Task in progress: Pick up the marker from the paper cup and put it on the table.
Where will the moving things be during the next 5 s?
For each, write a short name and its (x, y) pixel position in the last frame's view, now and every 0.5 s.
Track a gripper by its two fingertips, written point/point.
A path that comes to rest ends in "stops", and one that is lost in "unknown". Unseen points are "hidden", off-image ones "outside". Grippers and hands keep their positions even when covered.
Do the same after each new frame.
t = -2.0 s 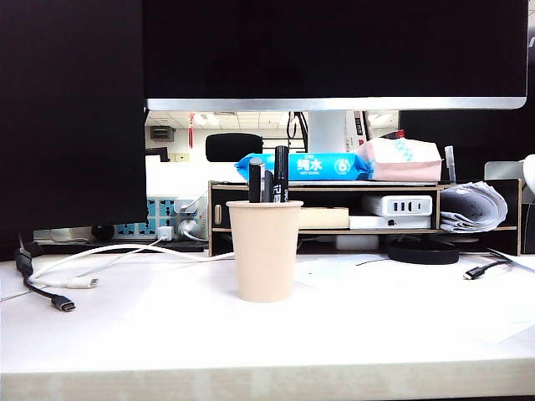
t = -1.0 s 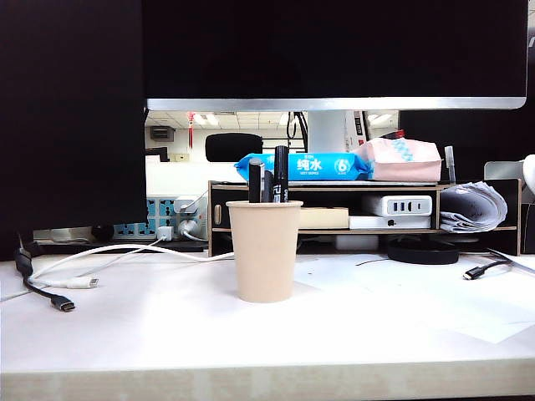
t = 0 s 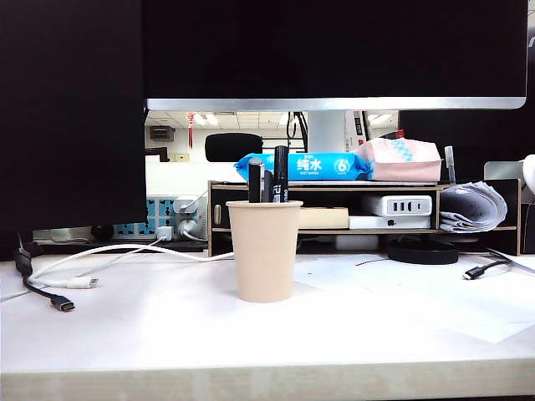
robot's right gripper: outside outside outside outside outside (502, 52)/(502, 52) (341, 84)/(341, 84) (277, 127)/(292, 133) (271, 144)/(290, 150) (270, 155)/(288, 160) (261, 155)/(271, 158)

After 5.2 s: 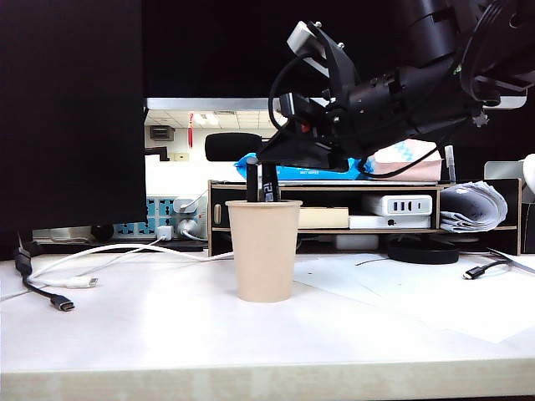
black marker with white lettering: (273, 217) (274, 207) (297, 127) (340, 131) (383, 213) (377, 240) (363, 259) (316, 267) (284, 263) (267, 260) (258, 259)
robot's right gripper: (257, 158)/(265, 160) (260, 155)/(266, 157) (269, 58)/(275, 61) (366, 93)/(373, 96) (385, 183)/(390, 190) (384, 222)/(389, 230) (384, 222)/(393, 235) (382, 190)/(382, 190) (462, 60)/(462, 60) outside outside

